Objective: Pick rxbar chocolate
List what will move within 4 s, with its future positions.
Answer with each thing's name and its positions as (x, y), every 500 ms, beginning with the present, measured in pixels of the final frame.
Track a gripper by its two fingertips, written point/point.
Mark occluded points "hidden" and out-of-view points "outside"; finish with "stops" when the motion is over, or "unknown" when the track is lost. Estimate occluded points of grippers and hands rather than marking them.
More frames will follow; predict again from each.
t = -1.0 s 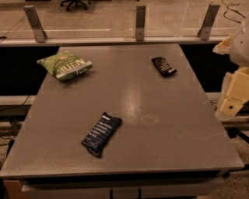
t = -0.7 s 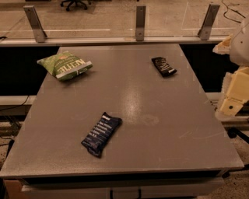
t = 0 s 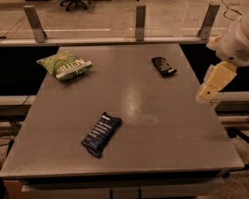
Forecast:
black chocolate RXBAR: (164, 67) (164, 67) (164, 67) (164, 67) (164, 67) (162, 65) (158, 60) (148, 53) (138, 49)
robot gripper: (201, 101)/(199, 96) (183, 87)/(183, 82) (169, 78)/(171, 72) (163, 76)/(166, 69) (158, 75)/(162, 66) (157, 72)/(160, 63) (157, 64)/(157, 58) (149, 57)/(148, 50) (140, 53)/(139, 45)

